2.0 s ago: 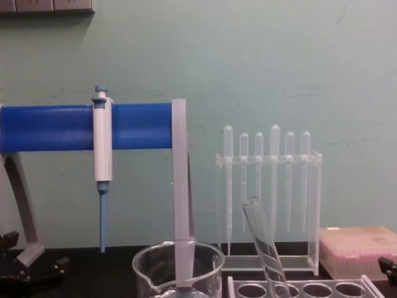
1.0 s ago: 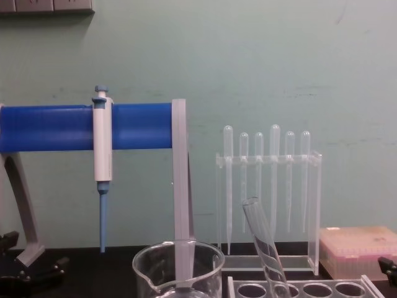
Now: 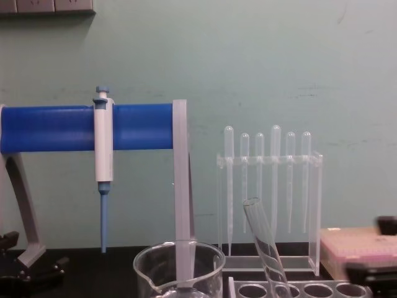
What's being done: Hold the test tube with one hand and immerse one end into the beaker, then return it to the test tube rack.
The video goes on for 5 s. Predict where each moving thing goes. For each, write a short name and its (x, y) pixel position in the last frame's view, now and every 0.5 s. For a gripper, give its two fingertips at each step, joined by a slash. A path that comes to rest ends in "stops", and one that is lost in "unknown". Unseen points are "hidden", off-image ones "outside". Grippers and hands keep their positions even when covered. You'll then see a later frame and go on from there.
glass test tube: (274, 272) (274, 272) (274, 272) (274, 272) (278, 250) (288, 189) (291, 173) stops
right gripper: (349, 273)/(380, 225) (270, 274)/(295, 227) (240, 274)/(265, 231) (247, 264)/(263, 238) (257, 231)/(269, 217) (274, 160)/(287, 153) (277, 141)/(291, 136) stops

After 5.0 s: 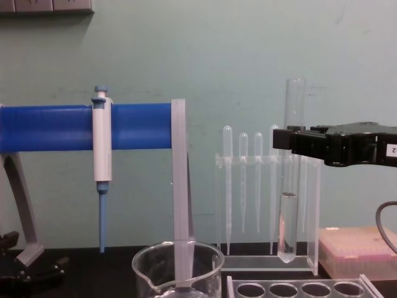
glass test tube: (291, 170) (291, 170) (291, 170) (291, 170) (291, 170) (281, 160) (200, 143) (180, 211) (181, 252) stops
right gripper: (277, 138)/(291, 135) (277, 138)/(291, 135) (277, 138)/(291, 135) (277, 138)/(291, 135) (277, 138)/(291, 135) (266, 128)/(281, 124) (185, 112)/(199, 107) (162, 183)/(177, 176) (164, 229)/(178, 219) stops

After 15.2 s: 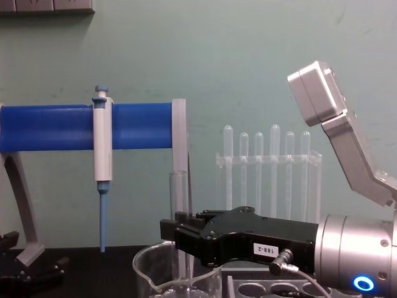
glass test tube: (181, 252) (180, 247) (185, 204) (227, 113) (297, 179) (300, 221) (294, 243) (290, 263) (285, 280) (283, 283) (283, 283)
right gripper: (164, 229)/(178, 220) (164, 224)/(178, 215) (167, 182)/(182, 174) (209, 83)/(224, 77) (281, 150)/(296, 143) (286, 186)/(300, 178) (279, 212)/(294, 201) (274, 238)/(289, 225) (275, 266)/(294, 247) (294, 295)/(328, 262) outside

